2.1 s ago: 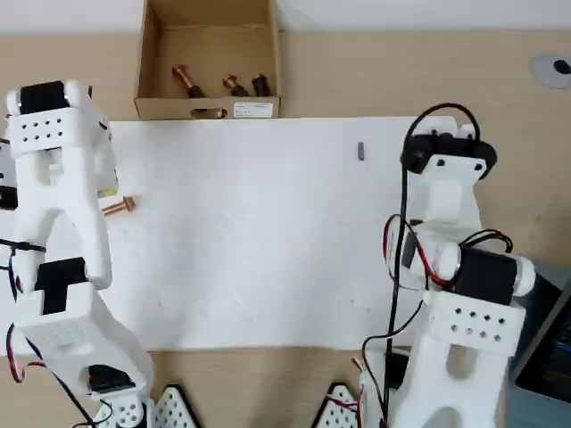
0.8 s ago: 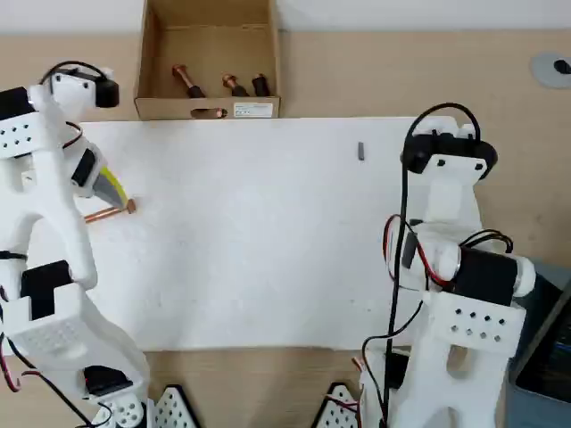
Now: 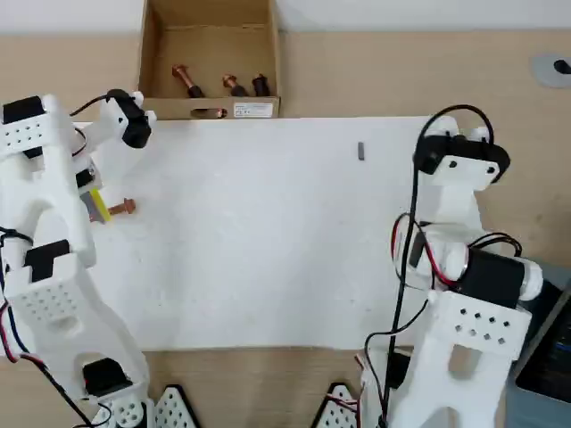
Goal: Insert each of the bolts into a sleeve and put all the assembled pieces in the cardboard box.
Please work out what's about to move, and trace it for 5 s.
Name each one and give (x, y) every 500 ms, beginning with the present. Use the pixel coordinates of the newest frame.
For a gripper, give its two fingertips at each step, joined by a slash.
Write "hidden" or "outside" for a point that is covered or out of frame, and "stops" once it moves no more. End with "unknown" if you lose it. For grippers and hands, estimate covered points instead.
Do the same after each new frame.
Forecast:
copper bolt: (106, 211) (105, 213) (104, 207) hidden hidden hidden (101, 183) (109, 215) (114, 223) (145, 222) (198, 215)
black sleeve: hidden hidden hidden hidden hidden hidden hidden hidden hidden (295, 227) (260, 255)
left gripper: (87, 198)/(106, 223) (103, 198)/(122, 227) (114, 197)/(126, 212) (107, 177)/(120, 191) (100, 157)/(114, 170) (94, 146)/(111, 153) (93, 164)/(112, 160) (92, 195)/(110, 186) (92, 213)/(106, 201) (122, 214)/(136, 202) (177, 200)/(192, 192)
right gripper: (432, 203)/(453, 206) (434, 204)/(452, 207) (434, 204)/(451, 207) (435, 205)/(452, 207) (437, 205)/(454, 207) (442, 207)/(460, 208) (445, 215)/(465, 215) (424, 223)/(444, 221) (369, 227)/(389, 220) (295, 245)/(313, 233) (264, 268)/(279, 252)

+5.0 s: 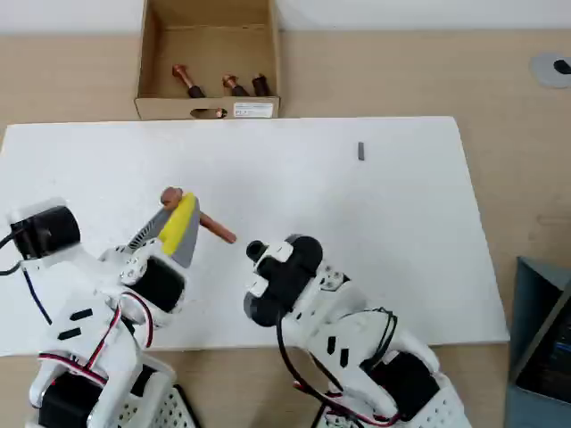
copper bolt: (198, 215) (222, 230) (229, 225) (239, 243) (253, 264) (260, 265) (275, 257) (301, 235) (327, 213) hidden hidden
left gripper: (177, 200)/(192, 192) (201, 212)/(218, 205) (206, 208)/(224, 200) (219, 227)/(237, 221) (236, 251)/(255, 247) (234, 244)/(261, 244) (214, 242)/(242, 244) (165, 249)/(186, 248) (117, 255)/(129, 252) (111, 262)/(121, 259) (111, 262)/(121, 259)
right gripper: (264, 268)/(279, 252) (262, 269)/(277, 253) (262, 270)/(277, 254) (262, 269)/(277, 253) (259, 272)/(274, 256) (260, 270)/(276, 254) (271, 261)/(287, 246) (296, 240)/(314, 228) (322, 219)/(341, 210) (296, 127)/(314, 120) (258, 60)/(274, 53)

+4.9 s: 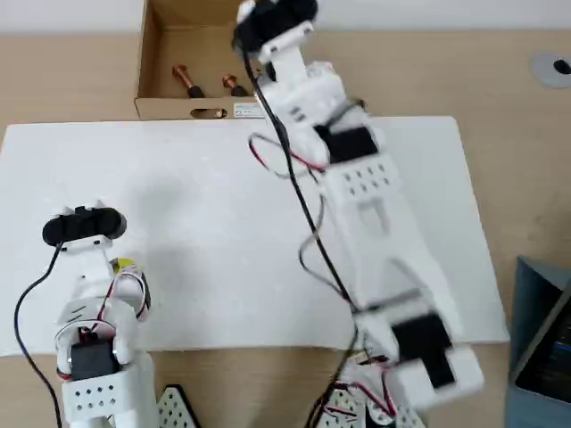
copper bolt with black sleeve: (237, 89) (237, 89) (237, 89) (227, 97) stops
right gripper: (261, 63)/(277, 56) (243, 46)/(258, 40) (235, 69)/(249, 61) (232, 63)/(258, 52) (247, 49)/(271, 37) (298, 43)/(324, 33) (360, 57)/(388, 50) (408, 110)/(435, 105) (398, 170)/(422, 167) (372, 218)/(392, 215) (370, 222)/(387, 219)

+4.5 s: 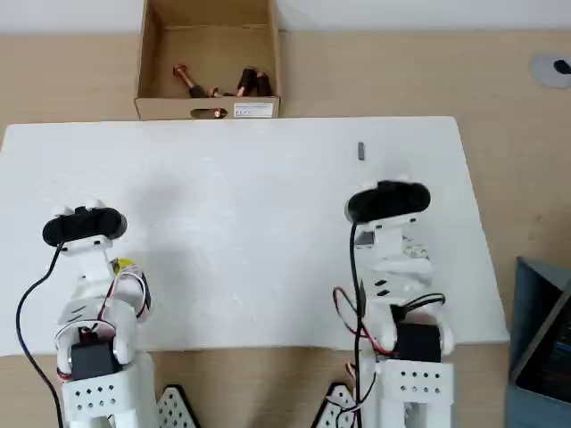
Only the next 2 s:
right gripper: (372, 218)/(392, 215) (370, 222)/(387, 219) (368, 226)/(383, 224) stops

